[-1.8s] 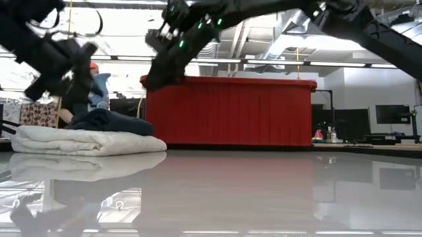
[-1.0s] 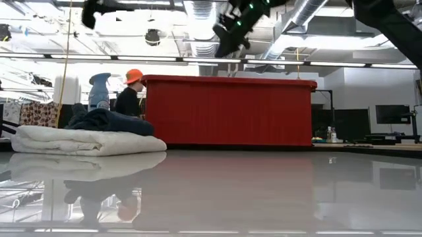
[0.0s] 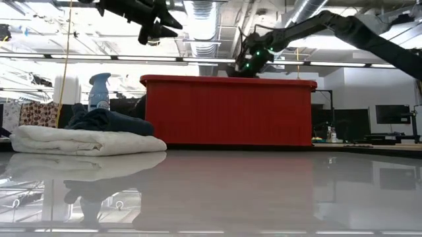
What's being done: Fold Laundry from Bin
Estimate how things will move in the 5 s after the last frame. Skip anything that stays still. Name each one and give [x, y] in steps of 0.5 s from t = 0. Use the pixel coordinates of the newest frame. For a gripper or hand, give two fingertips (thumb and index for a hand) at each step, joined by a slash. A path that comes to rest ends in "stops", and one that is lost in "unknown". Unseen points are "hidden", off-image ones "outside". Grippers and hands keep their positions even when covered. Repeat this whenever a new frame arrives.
human hand: outside outside outside outside outside outside outside [267, 13]/[250, 34] [247, 21]/[226, 49] [247, 6]/[227, 33] outside
robot's left gripper: [177, 33]/[182, 26] [184, 46]/[189, 41] [183, 48]/[188, 42] [188, 80]/[193, 74] [192, 82]/[197, 76] [194, 75]/[198, 68] [195, 62]/[199, 55] [193, 63]/[198, 57] [192, 72]/[197, 66] [195, 72]/[199, 65] [199, 61]/[202, 54]
robot's right gripper: [231, 88]/[234, 89] [236, 100]/[239, 101] [229, 91]/[232, 92] [234, 92]/[237, 92] [240, 112]/[243, 112] [230, 102]/[232, 103] [226, 76]/[229, 77] [197, 109]/[201, 113] [180, 114]/[186, 118] [186, 135]/[189, 134] [210, 84]/[210, 84]

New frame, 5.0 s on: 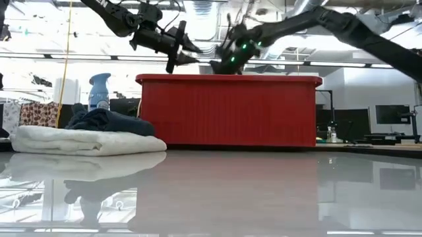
bright blue towel: hidden [216, 32] [248, 33] [296, 74] [286, 116] [279, 138] [274, 156] [273, 157] [272, 151] [269, 144] [251, 142]
robot's left gripper: [199, 61]/[202, 54] [190, 20]/[191, 11] outside outside outside outside [243, 0]/outside outside outside outside outside
robot's right gripper: [210, 84]/[210, 84] [222, 7]/[222, 7] outside outside [273, 11]/[268, 25] [322, 23]/[308, 52] [313, 84]/[334, 92] [310, 134]/[339, 145] [286, 132]/[287, 133] [297, 66]/[298, 66] [176, 103]/[187, 111]

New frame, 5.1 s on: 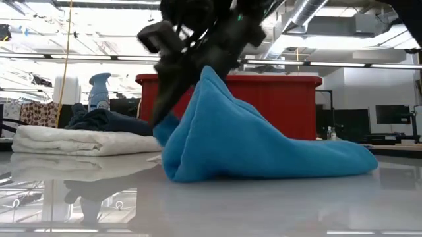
bright blue towel: [247, 142] [225, 137] [214, 144] [214, 144] [214, 144] [210, 144] [208, 145] [203, 149] [213, 147] [226, 146] [234, 148]
robot's left gripper: outside outside [161, 31]/[157, 11] [191, 70]/[188, 53] [203, 137]/[203, 127] [195, 152]/[201, 145] [194, 153]/[200, 146] [194, 153]/[200, 146] [191, 156]/[197, 148] [183, 162]/[189, 156] [181, 163]/[186, 157]
robot's right gripper: [153, 118]/[171, 133] [127, 37]/[151, 67] [260, 76]/[277, 88] [290, 118]/[313, 123] [363, 123]/[381, 125] [235, 67]/[264, 88] [226, 87]/[255, 102] [212, 94]/[231, 104] [240, 116]/[242, 116] [397, 134]/[402, 136] [412, 110]/outside

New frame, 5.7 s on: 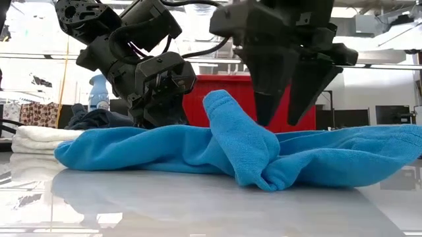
bright blue towel: [245, 151] [245, 151] [245, 155] [247, 159] [256, 160] [254, 162] [248, 161] [214, 149] [194, 147] stops
robot's left gripper: [181, 164]/[186, 157] [181, 164]/[186, 157] [181, 164]/[186, 157] [183, 163]/[188, 156] [183, 163]/[189, 156] [182, 164]/[189, 156] [181, 159]/[188, 149] [183, 154]/[195, 144] [168, 152]/[182, 144] stops
robot's right gripper: [261, 124]/[292, 124] [269, 137]/[298, 135] [290, 163]/[306, 160] [324, 155]/[325, 155] [407, 162]/[414, 160] outside [332, 123]/[334, 123] [347, 156]/[347, 155] [277, 105]/[283, 105] [212, 98]/[238, 103] [201, 104]/[228, 111]

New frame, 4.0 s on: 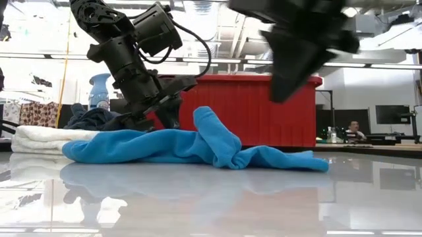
bright blue towel: [194, 147] [194, 147] [194, 147] [196, 147] [204, 145] [216, 144] [224, 145] [219, 149] stops
robot's right gripper: [277, 105]/[283, 105] [212, 98]/[238, 103] [201, 104]/[228, 111] [213, 131]/[224, 133] [248, 128]/[249, 128] [301, 128]/[301, 128] [337, 133]/[338, 133] [369, 155]/[384, 153] [295, 66]/[319, 72] [224, 74]/[225, 80] [234, 122]/[230, 126]

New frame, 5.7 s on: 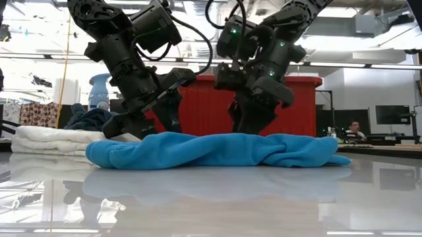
bright blue towel: [218, 151] [218, 150] [225, 146] [229, 137] [216, 134] [209, 136] [199, 137] [188, 139] stops
robot's left gripper: [167, 152]/[181, 143] [167, 152]/[181, 143] [167, 152]/[181, 143] [167, 152]/[181, 143] [165, 153]/[178, 144] [163, 154]/[177, 144] [161, 153]/[174, 142] [155, 154]/[167, 140] [169, 146]/[182, 132] [162, 151]/[173, 143] [165, 126]/[165, 126]
robot's right gripper: [234, 149]/[228, 150] [233, 150]/[232, 150] [243, 135]/[243, 135] [262, 117]/[262, 117] [263, 132]/[263, 132] [240, 124]/[240, 124] [226, 134]/[226, 134] [209, 118]/[209, 118] [208, 118]/[208, 118] [215, 123]/[215, 123] [217, 125]/[217, 125]

